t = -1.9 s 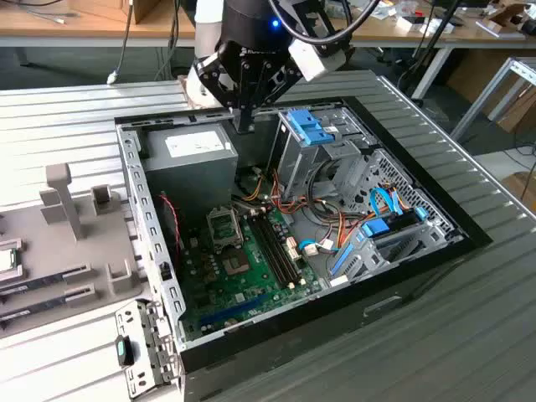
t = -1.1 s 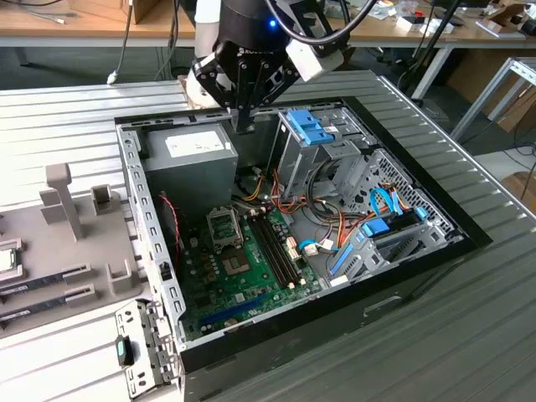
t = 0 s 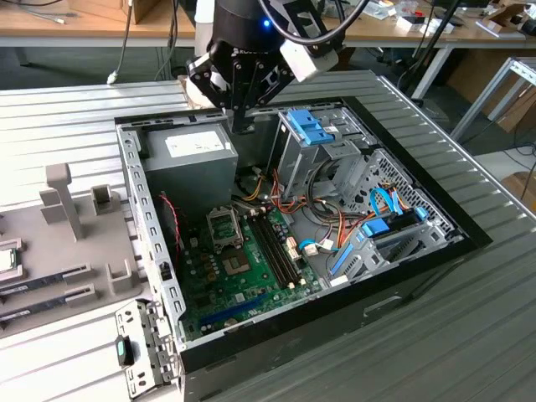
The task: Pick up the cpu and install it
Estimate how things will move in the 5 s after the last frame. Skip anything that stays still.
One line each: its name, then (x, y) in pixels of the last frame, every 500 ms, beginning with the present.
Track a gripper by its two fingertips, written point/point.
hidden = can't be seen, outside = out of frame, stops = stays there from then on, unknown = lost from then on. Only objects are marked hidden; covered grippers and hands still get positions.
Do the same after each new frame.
gripper: (235, 127)/(235, 127) (234, 127)/(233, 127) (233, 127)/(232, 127) (231, 128)/(231, 128) (230, 128)/(230, 128) (229, 128)/(229, 128) (227, 128)/(227, 128) (226, 128)/(226, 128) (225, 128)/(224, 128) stops

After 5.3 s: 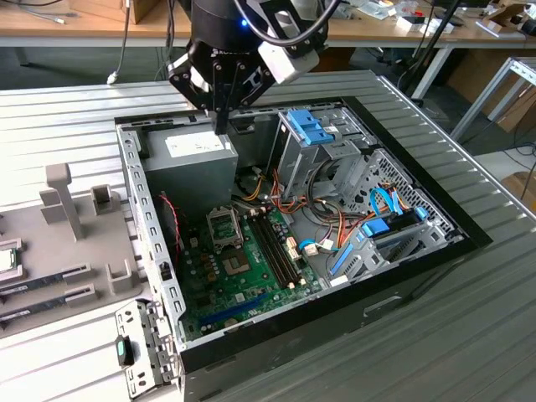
gripper: (219, 129)/(219, 129) (217, 129)/(217, 129) (215, 130)/(215, 130) (213, 130)/(212, 130) (211, 130)/(211, 130) (209, 130)/(209, 130) (209, 130)/(208, 130) (209, 130)/(208, 131) stops

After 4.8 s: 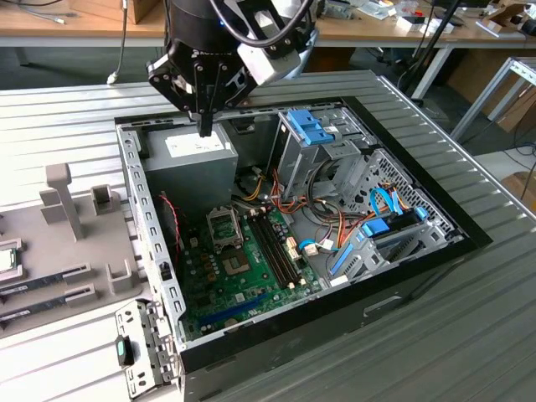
gripper: (205, 131)/(204, 131) (204, 131)/(204, 131) (203, 131)/(202, 131) (202, 131)/(201, 131) (200, 132)/(200, 132) (199, 132)/(198, 132) (197, 132)/(196, 132) (195, 132)/(195, 132) (194, 132)/(193, 132) stops

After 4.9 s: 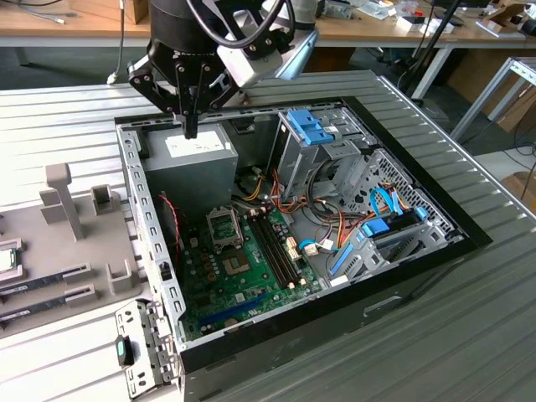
gripper: (190, 133)/(190, 133) (188, 133)/(188, 133) (186, 133)/(185, 134) (184, 134)/(183, 134) (181, 134)/(181, 134) (179, 134)/(178, 134) (176, 135)/(176, 135) (174, 135)/(174, 135) (172, 135)/(171, 135) (169, 136)/(168, 136) (166, 136)/(165, 136)

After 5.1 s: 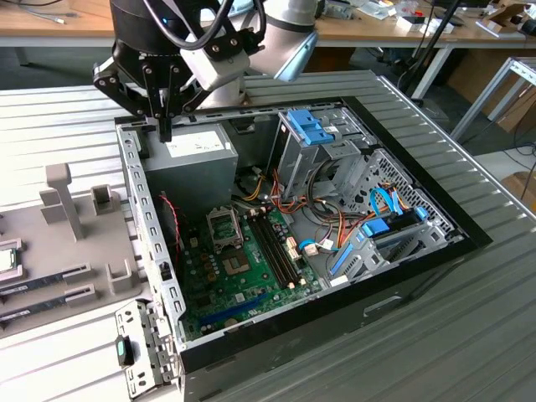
gripper: (165, 136)/(165, 136) (162, 137)/(162, 137) (158, 137)/(158, 137) (154, 138)/(153, 138) (151, 138)/(150, 138) (147, 139)/(147, 139) (144, 139)/(144, 139) (142, 140)/(141, 140) (138, 140)/(138, 140) (135, 141)/(135, 141) (133, 141)/(132, 141)

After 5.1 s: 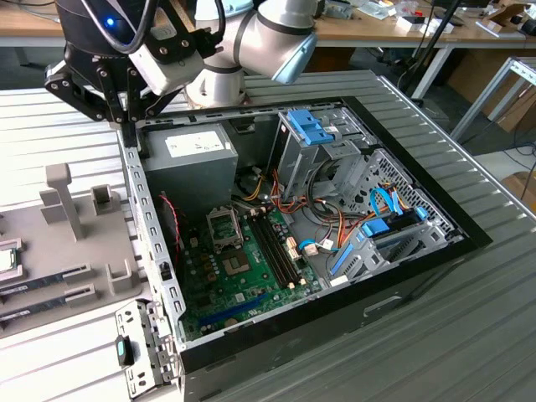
gripper: (132, 141)/(131, 141) (128, 142)/(128, 142) (125, 142)/(125, 142) (122, 142)/(122, 143) (118, 143)/(118, 143) (115, 143)/(115, 144) (111, 144)/(111, 144) (108, 144)/(107, 145) (105, 145)/(105, 145) (103, 145)/(102, 145) (101, 146)/(100, 146)

